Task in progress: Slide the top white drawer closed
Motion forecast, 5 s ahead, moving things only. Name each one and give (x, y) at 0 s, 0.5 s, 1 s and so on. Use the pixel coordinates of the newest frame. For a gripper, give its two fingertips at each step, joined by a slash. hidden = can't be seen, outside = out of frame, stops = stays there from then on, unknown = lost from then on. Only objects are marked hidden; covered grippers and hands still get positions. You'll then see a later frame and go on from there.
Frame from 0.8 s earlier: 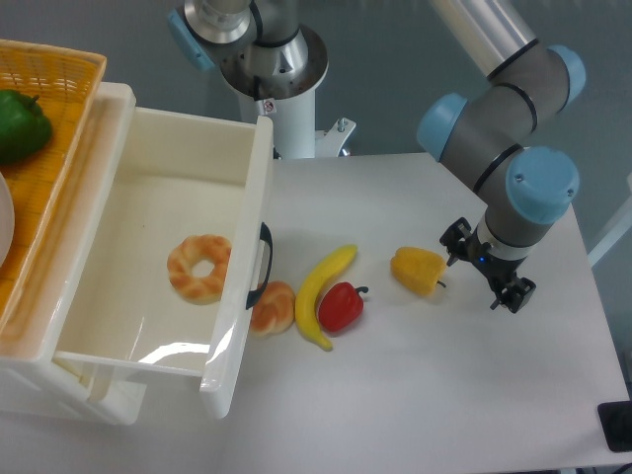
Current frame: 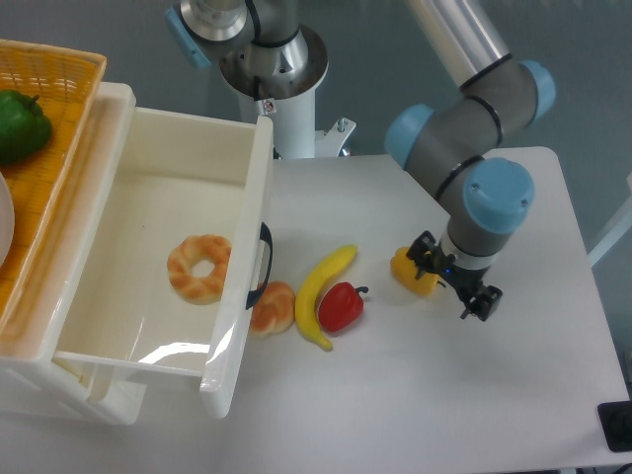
white drawer with black handle: (168, 255) (168, 255) (168, 255) (168, 255) (168, 255) (165, 255) (155, 255) (142, 254) (129, 252) (116, 249) (105, 246)
ring-shaped twisted bread: (200, 269) (200, 269) (200, 269) (200, 269) (200, 269) (197, 269) (186, 269) (168, 266) (148, 262) (128, 258) (117, 257)
gripper: (464, 313)/(423, 276) (414, 309)/(369, 276) (361, 309)/(337, 297) (316, 281)/(314, 280) (281, 284)/(279, 283) (273, 282)/(271, 281) (253, 282)/(251, 281) (235, 279)/(233, 278) (210, 277)/(207, 276) (186, 275)/(183, 273) (167, 271)/(165, 270)

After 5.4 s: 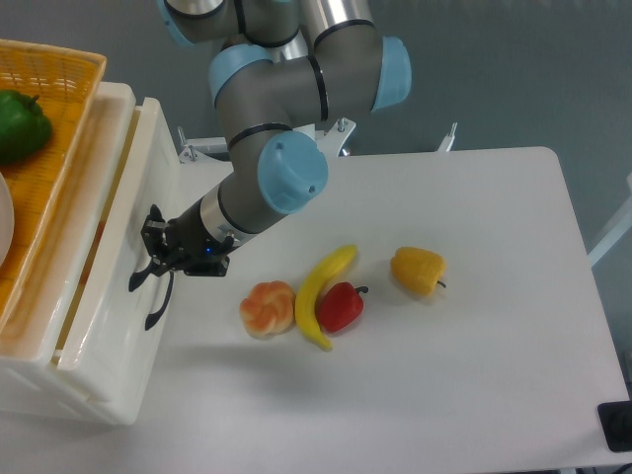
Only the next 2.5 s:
gripper: (157, 270)/(155, 268) (139, 266)/(136, 264) (168, 283)/(148, 273) (314, 305)/(256, 288) (436, 316)/(380, 294) (507, 314)/(459, 280)

